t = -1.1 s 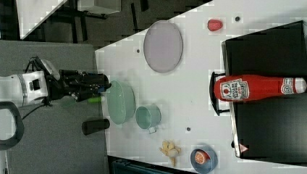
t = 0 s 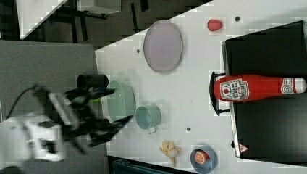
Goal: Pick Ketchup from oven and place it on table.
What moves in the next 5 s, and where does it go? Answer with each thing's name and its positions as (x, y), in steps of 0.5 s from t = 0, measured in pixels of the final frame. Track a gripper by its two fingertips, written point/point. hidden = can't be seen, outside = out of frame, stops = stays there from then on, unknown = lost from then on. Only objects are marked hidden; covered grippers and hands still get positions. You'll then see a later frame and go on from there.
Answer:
red ketchup bottle: (257, 88) (256, 89) (256, 90) (255, 91) (253, 87) (251, 83) (232, 83) (189, 86) (145, 89) (145, 98) (178, 109)
black robot gripper: (116, 90)/(133, 116) (155, 88)/(167, 112) (194, 85)/(202, 108) (233, 82)/(237, 104) (233, 79)/(236, 100) (231, 75)/(234, 97) (215, 75)/(219, 95) (177, 81)/(183, 96) (139, 86)/(148, 97) (142, 95)/(152, 105) (172, 103)/(181, 114)

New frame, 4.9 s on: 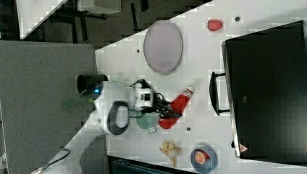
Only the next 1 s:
red ketchup bottle: (176, 108) (185, 112) (194, 117)
black robot gripper: (173, 104)/(182, 115) (169, 99)/(179, 111) (165, 93)/(175, 107)

